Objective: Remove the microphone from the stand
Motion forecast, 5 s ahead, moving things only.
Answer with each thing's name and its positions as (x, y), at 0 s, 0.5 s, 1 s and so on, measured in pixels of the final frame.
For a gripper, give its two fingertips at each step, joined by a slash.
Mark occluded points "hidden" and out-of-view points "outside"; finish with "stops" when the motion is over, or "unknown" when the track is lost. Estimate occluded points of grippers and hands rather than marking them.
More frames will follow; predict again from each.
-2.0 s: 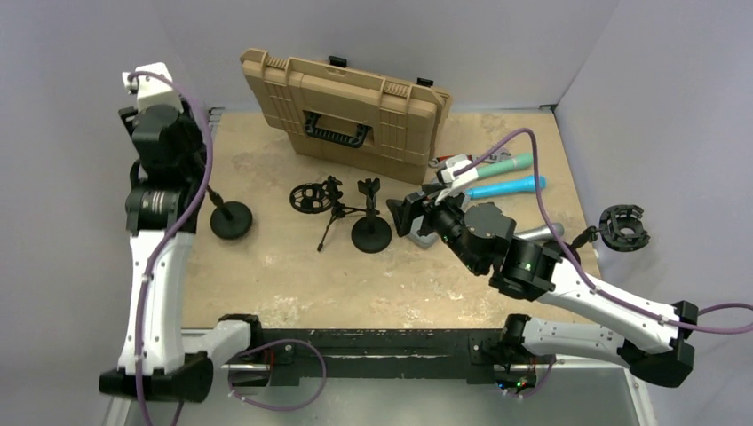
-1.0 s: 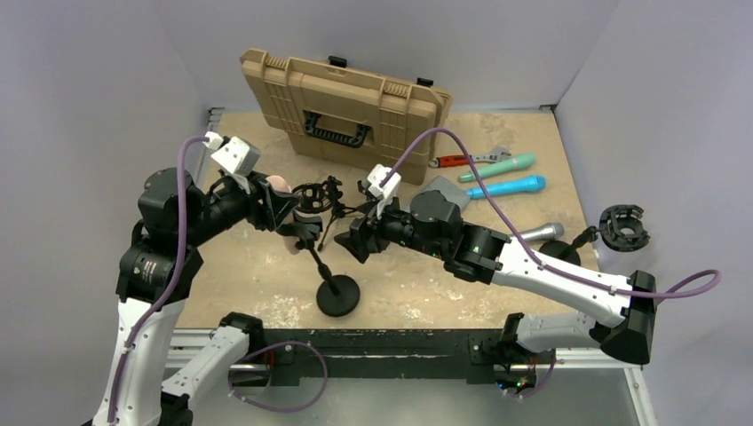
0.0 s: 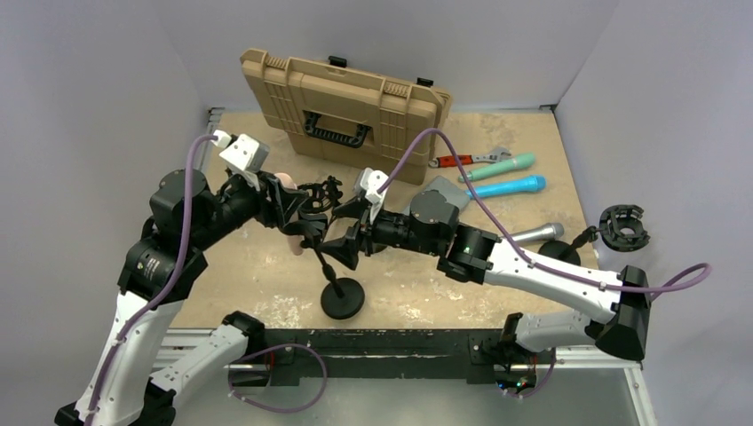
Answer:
pink microphone: (291, 212) (293, 208) (299, 207) (299, 207) (298, 208) (298, 208) (292, 197) (284, 184) (259, 155) (214, 158) (253, 190)
black round-base microphone stand with ring clip: (326, 267) (326, 261) (328, 261) (328, 261) (328, 260) (327, 259) (318, 257) (329, 253) (329, 252) (332, 252) (340, 250)
robot's left gripper: (289, 180)/(306, 191) (296, 177)/(314, 189) (304, 175)/(323, 188) (299, 178)/(318, 190) (302, 180)/(321, 193) (300, 180)/(319, 192) (284, 167)/(305, 179) (268, 154)/(291, 163) (247, 119)/(274, 128) (180, 110)/(212, 114) (234, 151)/(255, 153)
robot's right gripper: (317, 246)/(332, 212) (310, 236)/(328, 207) (309, 233)/(320, 216) (308, 233)/(320, 214) (313, 243)/(330, 214) (312, 234)/(318, 225) (314, 236)/(322, 222) (318, 233)/(328, 218) (318, 233)/(328, 217) (323, 237)/(334, 218) (333, 236)/(345, 218)

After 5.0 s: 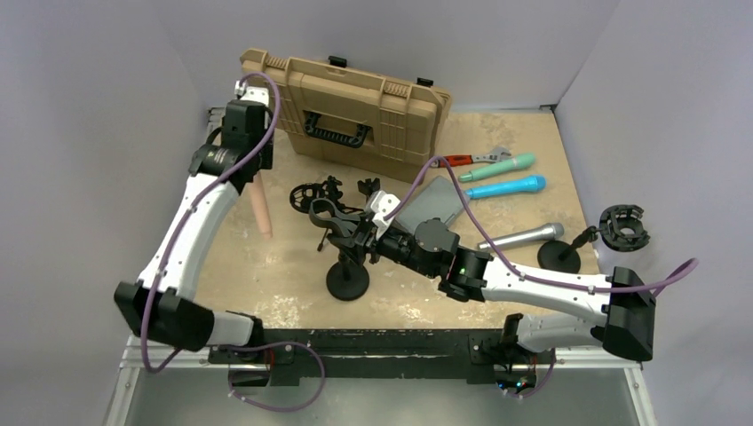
pink microphone: (256, 193) (276, 212) (286, 225) (274, 233) (259, 244) (245, 255) (233, 267) (217, 282) (197, 294) (191, 308) (189, 319)
black tripod stand with shock mount: (326, 207) (326, 207) (326, 207) (326, 207) (326, 207) (325, 207) (324, 206) (324, 194) (328, 189) stops
robot's left gripper: (237, 154)/(258, 155) (263, 180)/(281, 182) (273, 197)/(290, 198) (268, 193)/(297, 193) (267, 182)/(299, 181) (275, 173)/(308, 178) (255, 166)/(291, 169) (253, 162)/(292, 166) (234, 160)/(275, 170) (195, 169)/(237, 187) (145, 188)/(191, 209)
robot's right gripper: (333, 236)/(345, 218) (332, 239)/(344, 220) (334, 239)/(345, 219) (333, 238)/(352, 211) (322, 227)/(344, 199) (327, 222)/(341, 204) (328, 231)/(342, 214) (332, 241)/(350, 220) (354, 214)/(380, 192) (451, 163)/(485, 157) (512, 149)/(546, 149)

